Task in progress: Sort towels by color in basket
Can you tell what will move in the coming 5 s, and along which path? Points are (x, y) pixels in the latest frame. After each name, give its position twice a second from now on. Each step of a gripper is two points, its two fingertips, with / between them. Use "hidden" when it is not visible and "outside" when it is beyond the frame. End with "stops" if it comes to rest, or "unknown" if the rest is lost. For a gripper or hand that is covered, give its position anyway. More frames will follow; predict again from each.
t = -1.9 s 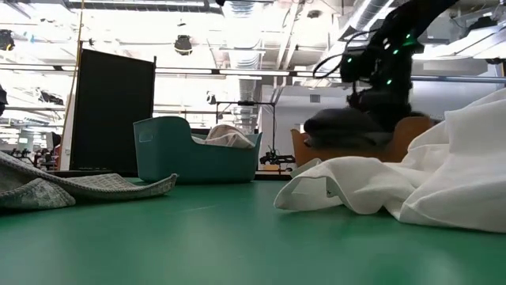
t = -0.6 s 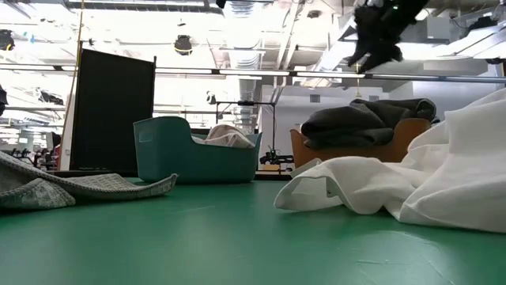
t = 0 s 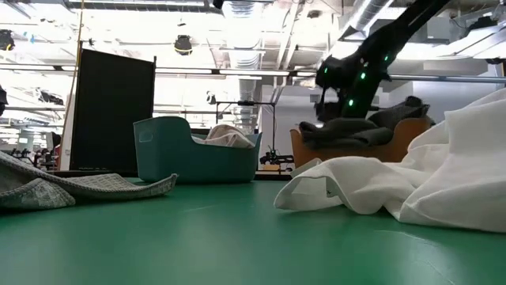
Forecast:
dark gray towel: (365, 126) (369, 122) (370, 122) (371, 122) (374, 123) stops
robot's right gripper: (327, 165)/(338, 166) (328, 135)/(339, 137) (326, 92)/(329, 97) (322, 120)/(322, 117) (336, 145)/(336, 142) (344, 124)/(344, 124) (340, 177)/(341, 177) (341, 134)/(345, 136) (348, 98)/(363, 103) (353, 134)/(368, 139) (357, 122)/(357, 123)

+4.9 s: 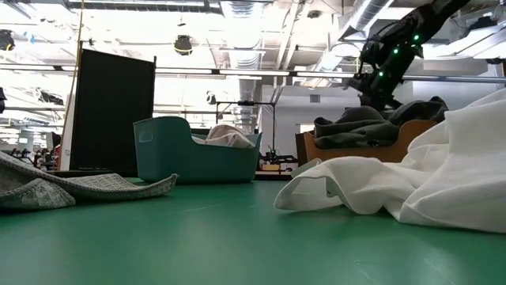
white towel: (419, 174) (419, 174) (419, 174) (419, 174) (419, 174) (419, 174) (419, 174) (419, 174) (419, 174) (419, 174) (405, 167)
robot's right gripper: (357, 129)/(357, 129) (350, 100)/(350, 100) (335, 158)/(336, 158) (330, 149)/(334, 151) (368, 110)/(379, 115) (392, 168)/(402, 170) (379, 122)/(389, 125) (382, 62)/(374, 76) (414, 152)/(389, 154) (411, 197)/(399, 195) (359, 112)/(359, 112)

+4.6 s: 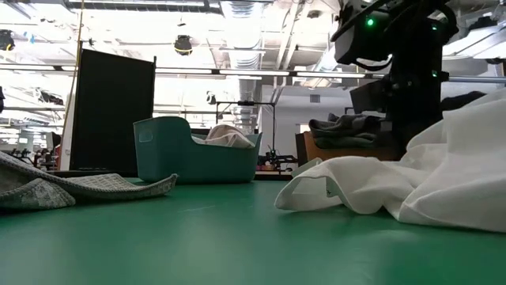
light gray waffle towel: hidden hidden hidden (296, 66) (244, 80) (192, 93) (215, 128) (210, 144) (213, 140) stops
white towel: (419, 174) (402, 166) (384, 157) (370, 151) (371, 156) (372, 162) stops
robot's left gripper: outside outside outside outside outside (214, 51)/(215, 50) (225, 115)/(225, 115) (211, 159)/(212, 159) (210, 144)/(221, 143) (203, 106)/(216, 101) (166, 110)/(177, 107)
robot's right gripper: (405, 196)/(402, 195) (341, 77)/(341, 77) outside outside outside outside outside outside outside outside outside

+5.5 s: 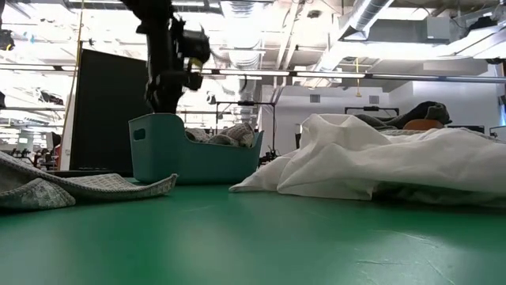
light gray waffle towel: (63, 186) (63, 186) (63, 186) (63, 186) (67, 182) (87, 162) (107, 142) (138, 122) (185, 100) (202, 112) (195, 124)
robot's left gripper: (166, 127)/(171, 124) (150, 159)/(155, 159) (179, 134)/(185, 132) (147, 79)/(144, 64) (5, 86)/outside outside (34, 146)/(34, 146) (193, 1)/(193, 1) (205, 28)/(205, 28) (215, 92)/(215, 92) (219, 150)/(220, 149)

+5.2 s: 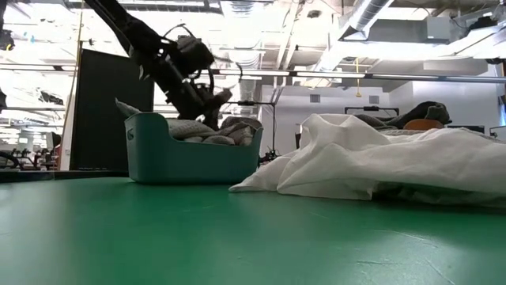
light gray waffle towel: (192, 129) (192, 129) (195, 130) (202, 139) (207, 137) stops
white towel: (372, 162) (372, 162) (372, 162) (372, 162) (372, 162) (372, 162) (347, 128) (316, 86) (285, 44) (291, 40) (278, 40)
light gray waffle towel: (403, 157) (403, 157) (403, 157) (403, 157) (403, 157) (403, 157) (383, 144) (357, 127) (332, 111) (314, 145) (304, 166)
robot's left gripper: (216, 147)/(222, 144) (214, 98)/(227, 84) (208, 128)/(223, 110) (217, 165)/(233, 148) (215, 111)/(227, 92) (205, 72)/(214, 52) (192, 65)/(202, 44) (206, 52)/(214, 28) (254, 17)/outside (281, 4)/outside outside
robot's right gripper: outside outside outside outside outside (348, 118)/(342, 124) (354, 188)/(353, 188) (297, 62)/(297, 63) outside outside outside

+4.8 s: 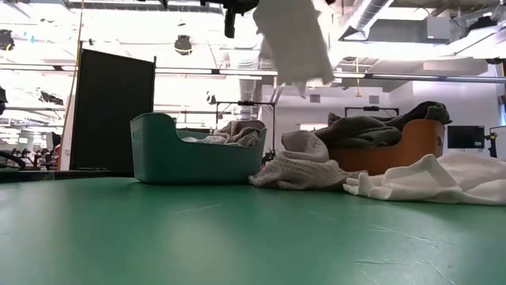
white towel: (294, 38) (250, 63) (206, 102) (196, 81) (192, 102) (209, 129) (210, 135) (208, 135) (206, 135) (204, 133) (207, 129)
robot's left gripper: outside outside (211, 70)/(211, 70) (197, 33)/(197, 33) (202, 81)/(202, 81) (200, 159)/(200, 159) (190, 160)/(192, 159) (203, 118)/(217, 109) (224, 110)/(235, 105) (198, 162)/(211, 159) (227, 91)/(236, 84)
robot's right gripper: outside outside/(315, 3) outside/(326, 7) outside/(327, 5) outside/(323, 6) outside outside outside outside outside outside

